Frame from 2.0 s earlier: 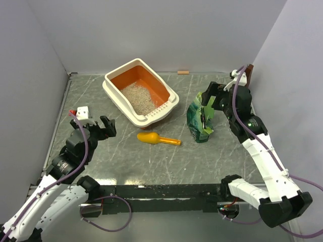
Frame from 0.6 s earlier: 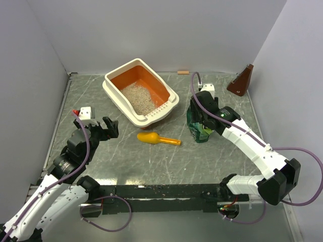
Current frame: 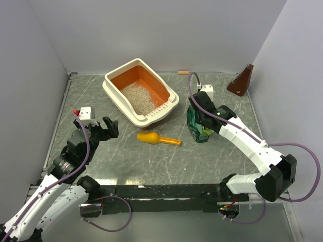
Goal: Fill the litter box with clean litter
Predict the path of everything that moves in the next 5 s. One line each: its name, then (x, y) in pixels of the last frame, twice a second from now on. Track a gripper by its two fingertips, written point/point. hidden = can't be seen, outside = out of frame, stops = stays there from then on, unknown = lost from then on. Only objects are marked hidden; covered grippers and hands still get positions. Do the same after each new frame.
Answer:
green litter bag: (200, 117) (201, 117) (201, 116) (201, 116) (201, 116) (201, 116) (201, 116) (201, 116) (203, 115) (202, 113) (192, 117)
black bag clip: hidden hidden (223, 134) (219, 150) (217, 149) (215, 148) stops
robot's right gripper: (202, 117)/(203, 117) (214, 116)/(214, 116) (227, 132)/(228, 132) (220, 146)/(222, 147) (220, 127)/(231, 133) (220, 109)/(230, 117) (213, 108)/(221, 116) (211, 105)/(215, 110) (210, 104)/(210, 104) (210, 93)/(210, 93) (195, 96)/(195, 96)

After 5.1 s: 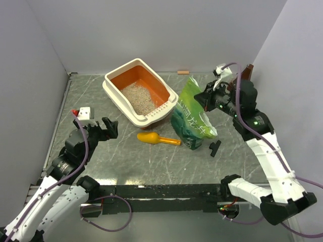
green litter bag: (191, 117) (167, 117) (145, 122) (126, 124) (115, 128) (115, 132) (115, 136) (116, 137) (116, 137) (117, 138) (118, 140)
robot's left gripper: (98, 122)/(116, 121) (92, 121)/(111, 120) (86, 118)/(105, 119) (87, 122)/(106, 124) (87, 122)/(106, 125) (89, 122)/(107, 125) (92, 101)/(113, 107) (104, 105)/(119, 123) (104, 111)/(115, 129) (108, 122)/(111, 128) (107, 128)/(107, 128)
robot's right gripper: (194, 95)/(194, 95) (166, 92)/(166, 92) (131, 105)/(131, 105) (112, 105)/(112, 105) (101, 112)/(101, 112) (107, 120)/(107, 107) (145, 123)/(149, 106) (161, 140)/(166, 123) (163, 144)/(168, 128) (161, 142)/(167, 127) (161, 132)/(170, 121)

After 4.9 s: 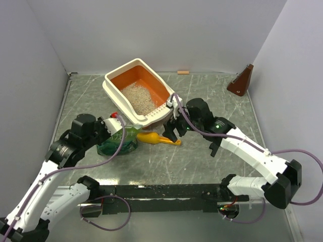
robot's right gripper: (163, 134)/(172, 122) (153, 121)/(154, 120) (128, 132)/(128, 132) (123, 131)/(123, 131) (121, 130)/(121, 130) (123, 127)/(123, 127) (124, 129)/(124, 129) (124, 137)/(125, 130) (130, 143)/(130, 132) (126, 130)/(126, 130) (125, 131)/(125, 131)

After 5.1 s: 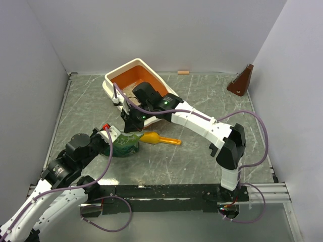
yellow plastic scoop: (157, 139) (157, 139) (157, 139) (157, 139) (157, 139) (157, 139) (157, 139) (158, 139) (159, 138) (163, 129) (164, 119)
robot's left gripper: (110, 131)/(110, 131) (111, 131)/(111, 131) (115, 129)/(115, 129) (116, 131)/(116, 131) (115, 129)/(115, 129) (113, 122)/(119, 127) (112, 118)/(120, 125) (111, 114)/(121, 122) (107, 109)/(119, 118) (110, 108)/(122, 119) (114, 110)/(125, 124)
robot's right gripper: (125, 132)/(125, 132) (124, 132)/(124, 132) (127, 138)/(127, 137) (128, 144)/(126, 133) (146, 131)/(149, 118) (164, 140)/(168, 129) (164, 142)/(169, 133) (166, 146)/(171, 137) (169, 146)/(171, 143) (174, 135)/(176, 132) (176, 131)/(178, 128)

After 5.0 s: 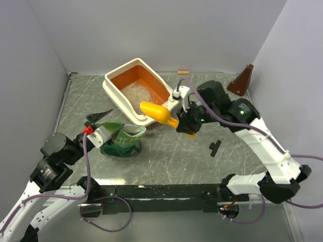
yellow plastic scoop: (165, 117) (159, 137) (155, 145) (152, 150) (152, 142) (143, 117) (145, 118) (151, 120) (154, 120) stops
robot's left gripper: (113, 110)/(124, 123) (122, 119)/(131, 135) (126, 124)/(133, 141) (129, 130)/(133, 143) (132, 141)/(133, 141) (123, 117)/(123, 117) (125, 116)/(125, 116) (130, 119)/(131, 120) (135, 117)/(135, 117) (136, 118)/(136, 118) (137, 116)/(138, 117)
robot's right gripper: (177, 130)/(179, 126) (174, 148)/(174, 145) (172, 156)/(171, 153) (169, 161)/(168, 158) (168, 162)/(168, 157) (163, 112)/(171, 101) (165, 99)/(171, 91) (171, 107)/(170, 101) (174, 114)/(173, 111) (175, 118)/(174, 114) (175, 120)/(174, 114)

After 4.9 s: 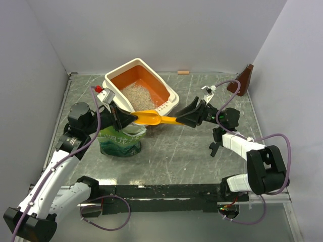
yellow plastic scoop: (155, 118) (156, 119) (157, 119) (157, 118) (157, 118) (157, 119) (156, 119) (161, 113) (163, 119) (163, 123) (163, 127)
robot's left gripper: (137, 116)/(137, 117) (138, 116)/(138, 116) (138, 117)/(138, 117) (138, 116)/(139, 116) (139, 117)/(139, 117) (138, 116)/(139, 117) (137, 114)/(140, 118) (118, 102)/(128, 108) (101, 114)/(115, 126) (105, 116)/(117, 129) (113, 128)/(113, 128)
robot's right gripper: (176, 119)/(174, 114) (173, 125)/(172, 117) (173, 127)/(173, 118) (173, 125)/(173, 117) (173, 124)/(174, 117) (173, 124)/(173, 120) (173, 124)/(172, 120) (176, 108)/(177, 105) (176, 120)/(178, 118) (178, 123)/(180, 120) (175, 128)/(176, 126)

